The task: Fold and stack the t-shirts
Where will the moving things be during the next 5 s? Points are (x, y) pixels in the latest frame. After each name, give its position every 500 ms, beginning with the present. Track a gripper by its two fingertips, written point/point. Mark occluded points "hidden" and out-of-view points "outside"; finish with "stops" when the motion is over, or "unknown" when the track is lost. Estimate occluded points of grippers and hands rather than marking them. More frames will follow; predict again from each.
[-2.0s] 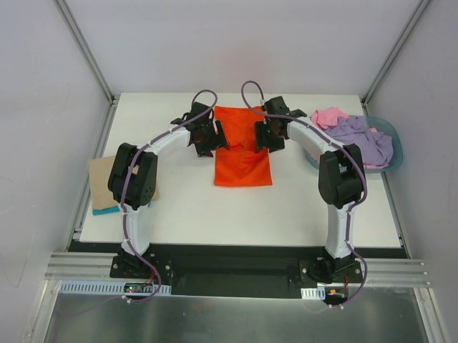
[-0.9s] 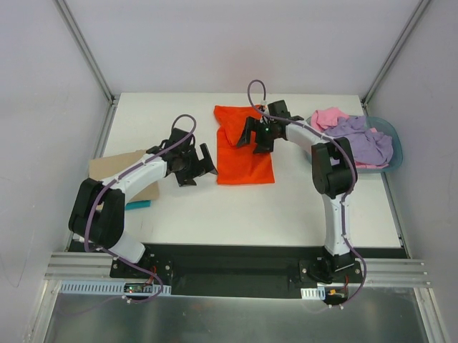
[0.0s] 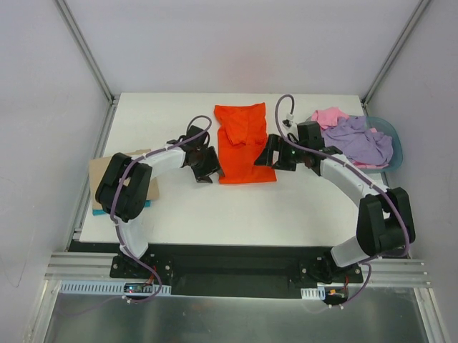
orange t-shirt: (244, 144) (244, 145) (244, 146) (243, 152) (244, 166) (244, 175) (244, 170) (243, 162) (244, 156) stops
robot's left gripper: (214, 181)/(224, 175) (223, 181)/(223, 181) (223, 182)/(223, 182) (220, 186)/(221, 186) (215, 200)/(216, 199) (213, 185)/(214, 185) (213, 163)/(214, 163) (212, 149)/(212, 148) (211, 136)/(219, 129) (216, 142)/(234, 132) (229, 170)/(247, 161)
robot's right gripper: (255, 163)/(272, 166) (265, 170)/(282, 175) (269, 177)/(278, 180) (272, 184)/(272, 184) (273, 200)/(273, 200) (279, 192)/(279, 192) (280, 170)/(280, 170) (273, 148)/(273, 148) (262, 131)/(269, 135) (254, 138)/(271, 145) (250, 159)/(265, 168)

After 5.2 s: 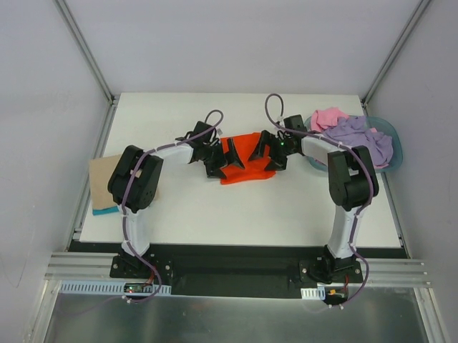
orange t-shirt: (247, 158) (253, 186) (255, 188) (255, 188) (254, 184) (254, 184) (255, 184) (262, 184) (224, 187) (185, 185) (150, 178)
robot's left gripper: (226, 177)/(244, 168) (211, 210)/(230, 203) (233, 167)/(251, 161) (232, 172)/(250, 164) (227, 167)/(246, 160) (211, 183)/(232, 176) (222, 187)/(237, 183) (239, 187)/(239, 186) (205, 182)/(206, 182) (153, 179)/(154, 179) (132, 165)/(133, 166)
robot's right gripper: (250, 160)/(265, 169) (256, 194)/(274, 201) (258, 167)/(276, 173) (259, 160)/(276, 168) (261, 156)/(278, 164) (291, 167)/(313, 173) (303, 182)/(327, 188) (308, 185)/(333, 191) (316, 186)/(342, 193) stops

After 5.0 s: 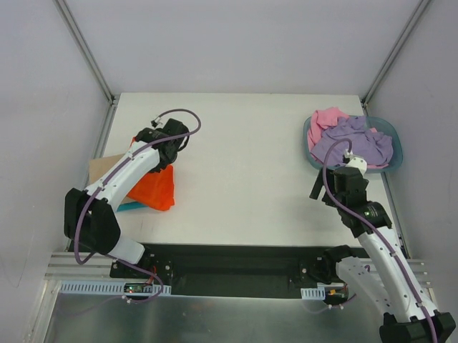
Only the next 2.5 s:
orange t-shirt: (150, 179) (142, 170) (131, 171) (125, 177) (119, 181) (117, 182)
robot's left gripper: (132, 167)/(133, 167) (126, 153)/(127, 154) (106, 164)/(108, 164) (95, 167)/(120, 171) (108, 164)/(135, 163) (153, 172)/(178, 166)
robot's right gripper: (316, 188)/(342, 195) (315, 188)/(341, 195) (314, 188)/(339, 195) (314, 188)/(340, 195) (314, 188)/(340, 195) (304, 187)/(328, 191)

